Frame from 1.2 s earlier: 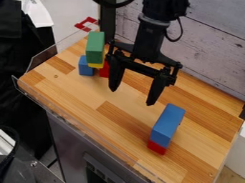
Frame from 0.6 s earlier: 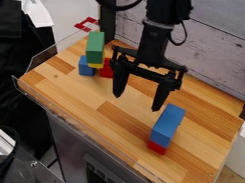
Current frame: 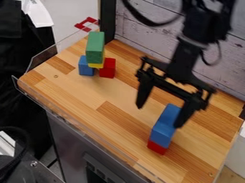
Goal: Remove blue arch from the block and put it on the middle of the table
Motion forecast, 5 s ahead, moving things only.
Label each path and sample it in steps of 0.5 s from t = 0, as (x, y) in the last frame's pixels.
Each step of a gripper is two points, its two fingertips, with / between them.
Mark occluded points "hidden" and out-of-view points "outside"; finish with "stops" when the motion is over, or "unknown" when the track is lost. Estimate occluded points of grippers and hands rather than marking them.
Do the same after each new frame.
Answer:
blue arch block: (168, 126) (168, 126) (168, 126) (168, 126) (168, 126) (164, 124) (160, 121) (153, 92) (148, 87) (147, 92) (145, 93)
black robot gripper: (139, 108)/(177, 127) (158, 119)/(195, 141) (155, 119)/(192, 140) (153, 119)/(189, 138) (150, 119)/(186, 137) (147, 121)/(175, 132) (147, 120)/(172, 129) (142, 96)/(166, 98) (142, 91)/(162, 87) (145, 96)/(161, 87) (144, 99)/(158, 87)

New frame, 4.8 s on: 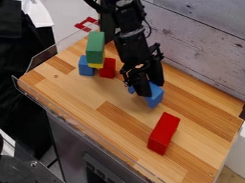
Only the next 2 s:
black robot gripper: (145, 96)/(158, 86) (142, 103)/(157, 90) (138, 94)/(155, 79) (135, 80)/(162, 71) (127, 86)/(165, 85)

